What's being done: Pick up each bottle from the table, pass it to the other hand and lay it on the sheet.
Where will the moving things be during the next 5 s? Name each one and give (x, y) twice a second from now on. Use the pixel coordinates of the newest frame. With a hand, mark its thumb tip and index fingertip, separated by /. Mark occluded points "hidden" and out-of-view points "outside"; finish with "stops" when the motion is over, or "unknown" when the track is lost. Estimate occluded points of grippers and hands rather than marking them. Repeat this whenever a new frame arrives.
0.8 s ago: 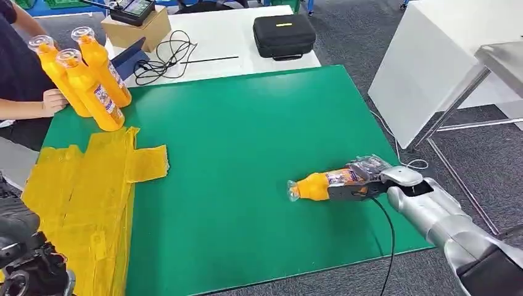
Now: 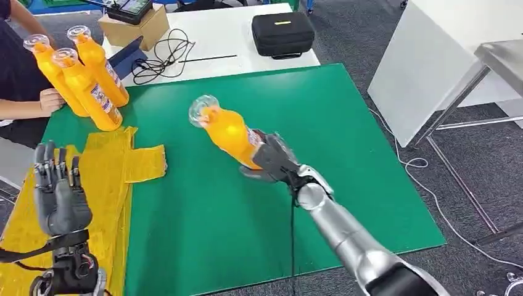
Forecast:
orange juice bottle: (234, 137) (188, 109) (157, 116) (140, 125) (132, 127) (129, 130) (127, 133) (123, 135) (116, 137) (94, 138) (77, 146)
left robot hand: (77, 159)/(63, 149) (134, 158)/(122, 136) (144, 154)/(127, 133) (148, 152)/(131, 133) (141, 148)/(127, 129) (141, 140)/(133, 121) (140, 132)/(139, 112) (139, 127)/(141, 110) (132, 128)/(133, 113) (115, 129)/(109, 113) (101, 141)/(92, 122)
right robot hand: (241, 169)/(254, 131) (199, 148)/(214, 106) (178, 155)/(190, 112) (168, 162)/(178, 117) (162, 162)/(171, 117) (161, 163)/(169, 117) (160, 163)/(166, 116) (158, 164)/(164, 117) (155, 165)/(159, 116) (173, 159)/(177, 112) (208, 151)/(211, 107)

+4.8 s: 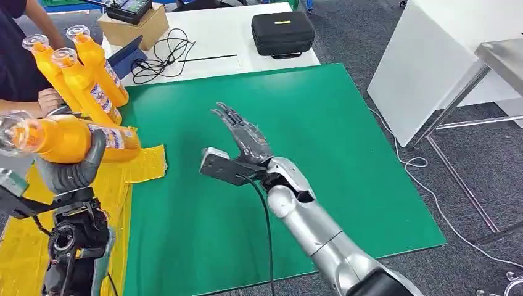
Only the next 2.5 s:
orange juice bottle: (74, 140) (83, 155) (93, 170) (101, 179) (107, 184) (113, 190)
left robot hand: (99, 131)/(87, 116) (105, 157)/(99, 131) (112, 183)/(112, 147) (120, 190)/(119, 153) (129, 185)/(124, 154) (139, 180)/(128, 155)
right robot hand: (205, 152)/(211, 110) (213, 149)/(211, 103) (221, 147)/(211, 97) (224, 148)/(209, 98) (223, 152)/(205, 103) (222, 156)/(202, 108)

